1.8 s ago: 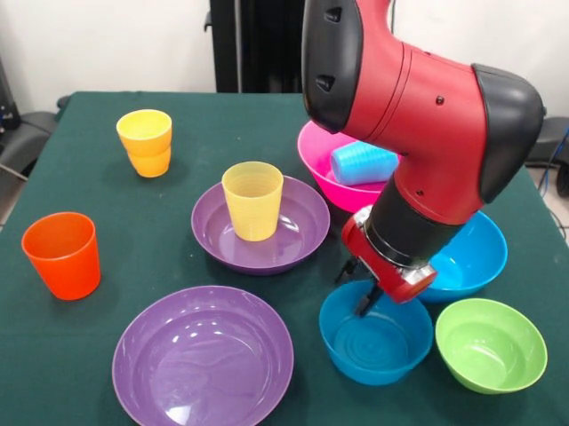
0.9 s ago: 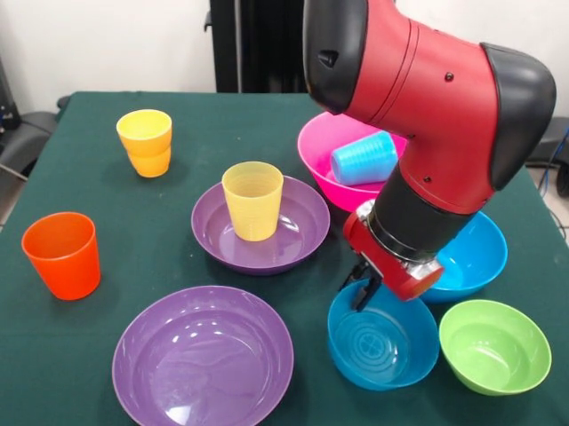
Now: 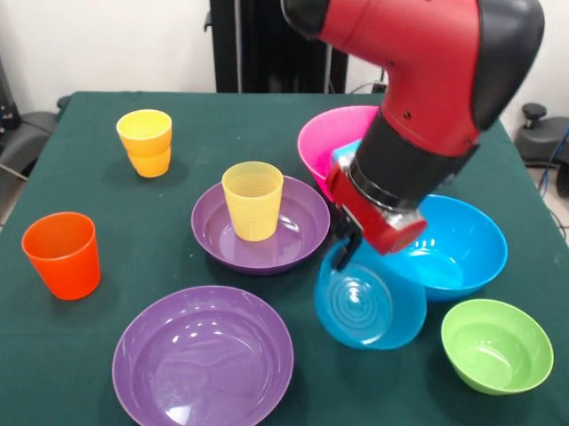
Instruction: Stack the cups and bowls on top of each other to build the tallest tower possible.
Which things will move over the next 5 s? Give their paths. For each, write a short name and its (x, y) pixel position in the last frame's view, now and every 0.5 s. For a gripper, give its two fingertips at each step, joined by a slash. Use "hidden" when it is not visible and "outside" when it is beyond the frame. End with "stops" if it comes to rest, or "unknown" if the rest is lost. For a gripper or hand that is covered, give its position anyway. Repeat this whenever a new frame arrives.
translucent blue bowl: (370, 294) (357, 258) (360, 237) (362, 205) (364, 172) (347, 139) (315, 134) (284, 140) (280, 143) (295, 145) (297, 145)
gripper: (340, 289)/(340, 289) (321, 245)/(321, 245) (316, 219)/(316, 219) (320, 194)/(320, 194) (323, 160)/(323, 160) (318, 123)/(318, 123) (304, 104)/(304, 104) (263, 114)/(263, 114) (244, 118)/(244, 118) (258, 120)/(258, 120) (269, 123)/(269, 123)

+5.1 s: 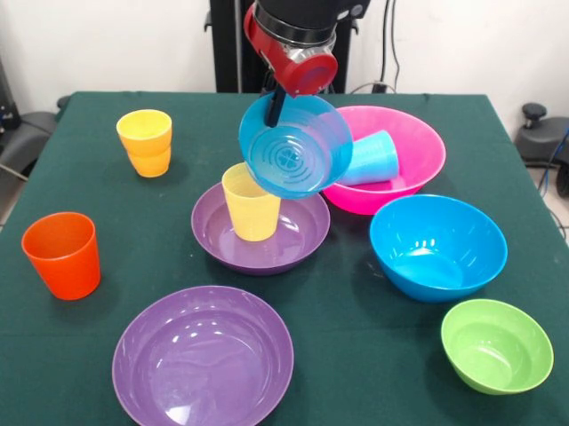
translucent blue bowl: (296, 145) (294, 138) (283, 133) (278, 130) (280, 128) (283, 130) (289, 132) (285, 131) (278, 131) stops
gripper: (264, 122)/(264, 122) (263, 116)/(263, 116) (252, 110)/(252, 110) (250, 106)/(250, 106) (251, 104)/(251, 104) (254, 106)/(254, 106) (259, 109)/(259, 109) (260, 109)/(260, 109) (245, 107)/(245, 107) stops

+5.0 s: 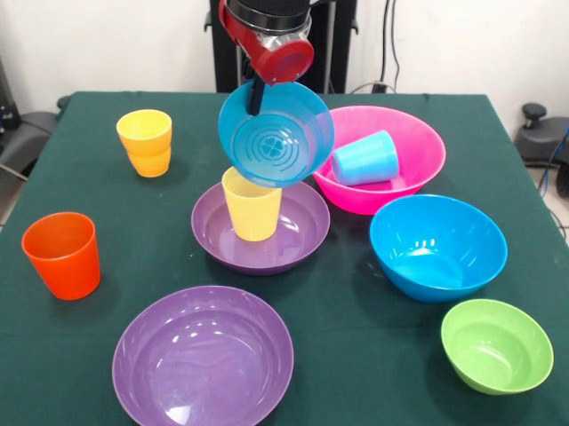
translucent blue bowl: (276, 134) (274, 134) (267, 135) (258, 129) (254, 122) (256, 117) (259, 109) (257, 104) (262, 108) (266, 110) (269, 112)
gripper: (246, 111)/(246, 111) (244, 111)/(244, 111) (237, 112)/(237, 112) (227, 108)/(227, 108) (223, 98)/(223, 98) (227, 94)/(227, 94) (231, 86)/(231, 86) (231, 82)/(231, 82) (236, 87)/(236, 87) (240, 90)/(240, 90) (243, 91)/(243, 91)

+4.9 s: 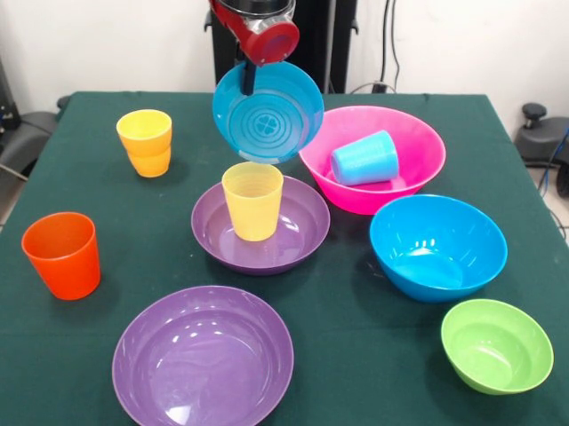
translucent blue bowl: (269, 112) (270, 113) (272, 113) (281, 143) (306, 146) stops
gripper: (241, 91)/(241, 91) (244, 92)/(244, 92) (245, 93)/(245, 93) (256, 105)/(239, 83) (257, 106)/(241, 83) (259, 106)/(242, 84) (264, 107)/(247, 85) (283, 127)/(265, 104) (300, 139)/(280, 117) (280, 164)/(259, 140) (261, 215)/(241, 188)

